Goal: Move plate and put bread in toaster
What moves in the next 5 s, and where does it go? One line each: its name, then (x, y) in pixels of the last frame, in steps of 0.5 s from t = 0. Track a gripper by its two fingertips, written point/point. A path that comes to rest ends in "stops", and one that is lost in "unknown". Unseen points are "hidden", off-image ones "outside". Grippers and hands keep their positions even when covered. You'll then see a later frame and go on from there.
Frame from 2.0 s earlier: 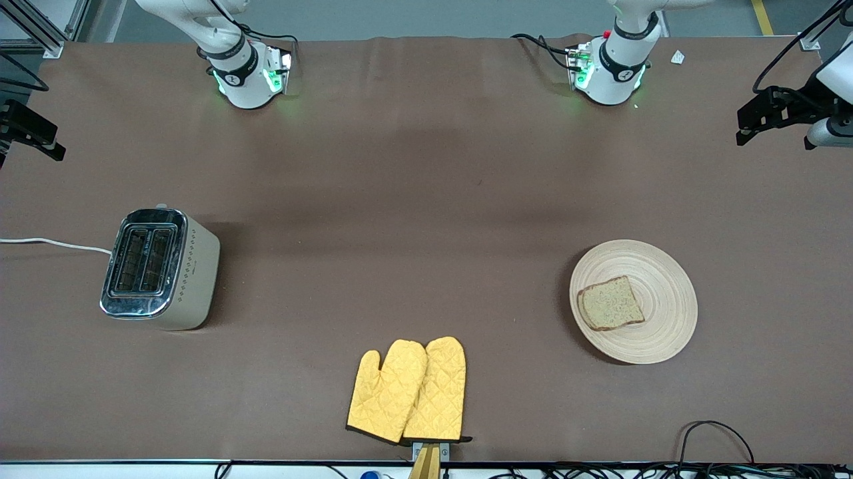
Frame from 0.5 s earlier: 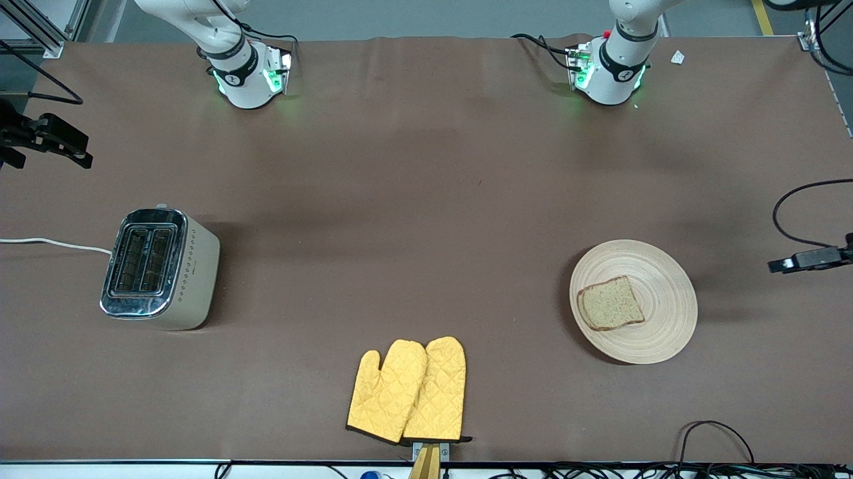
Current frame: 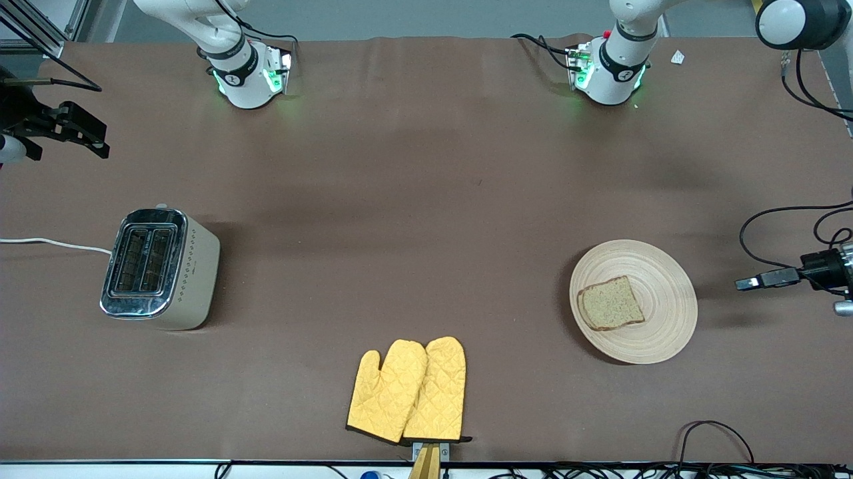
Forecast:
round wooden plate: (633, 301) (633, 301) (633, 301) (632, 301) (630, 301) (627, 303) (577, 299) (480, 284) (410, 271) (391, 260) (388, 260)
slice of bread: (610, 303) (610, 303) (610, 303) (609, 303) (607, 305) (603, 308) (552, 301) (454, 285) (385, 271) (367, 259) (364, 259)
robot's left gripper: (738, 286)/(742, 287) (709, 290)/(711, 292) (690, 295)/(692, 296) (685, 295)/(687, 295) (685, 295)/(686, 295) (684, 296)/(684, 296) (644, 301)/(644, 302) (535, 292)/(536, 293) (463, 279)/(464, 280) (440, 270)/(441, 271) (433, 269)/(440, 274)
robot's right gripper: (43, 157)/(106, 155) (45, 156)/(107, 155) (47, 154)/(109, 154) (48, 154)/(109, 153) (54, 162)/(114, 160) (108, 196)/(157, 195) (155, 224)/(198, 226) (200, 245)/(240, 248) (284, 246)/(322, 253) (307, 257)/(342, 264) (316, 257)/(350, 263)

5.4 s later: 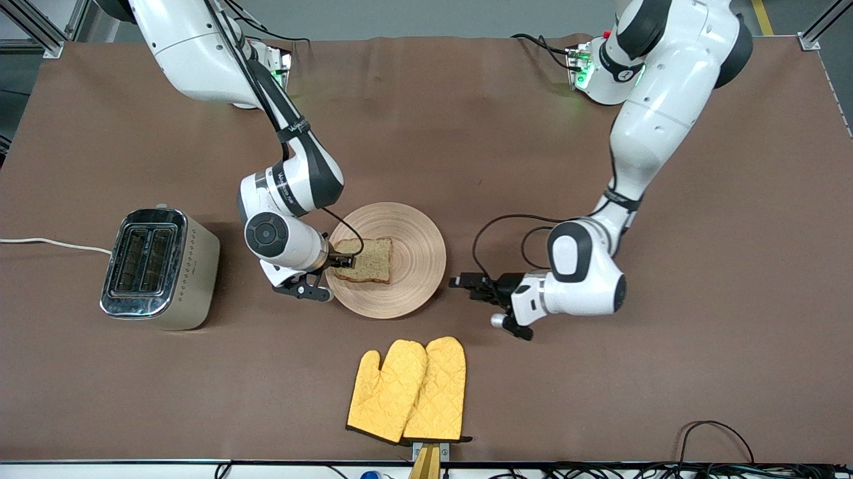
slice of bread: (361, 259) (361, 259) (361, 259) (361, 259) (361, 261) (361, 261) (289, 245) (210, 228) (132, 211) (125, 221) (132, 230)
robot's left gripper: (448, 282)/(466, 293) (517, 290)/(550, 300) (610, 253)/(653, 262) (681, 189)/(737, 189) (732, 157)/(791, 151) (726, 145)/(785, 142) (725, 147)/(784, 144) stops
robot's right gripper: (322, 260)/(348, 265) (324, 263)/(341, 266) (325, 261)/(342, 264) (328, 261)/(341, 263) (333, 261)/(337, 262) (335, 261)/(336, 261) (307, 247)/(308, 247) (216, 230)/(218, 230) (119, 221)/(121, 221) (108, 231)/(110, 231) (117, 242)/(119, 242)

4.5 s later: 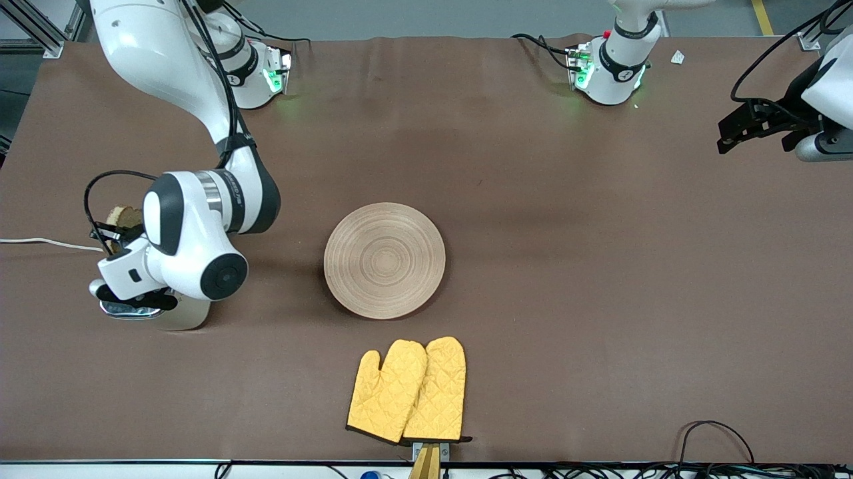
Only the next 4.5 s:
slice of bread: (125, 222) (133, 231) (127, 233) (123, 236) (125, 238) (141, 252) (144, 257) stops
robot's right gripper: (110, 232)/(112, 232) (117, 242)/(119, 242) (110, 242)/(112, 242) (105, 243)/(107, 244) (107, 245)/(109, 245) (127, 261)/(129, 261) (141, 270)/(171, 276) (154, 260)/(202, 271) (99, 227)/(154, 244) (51, 167)/(109, 184)

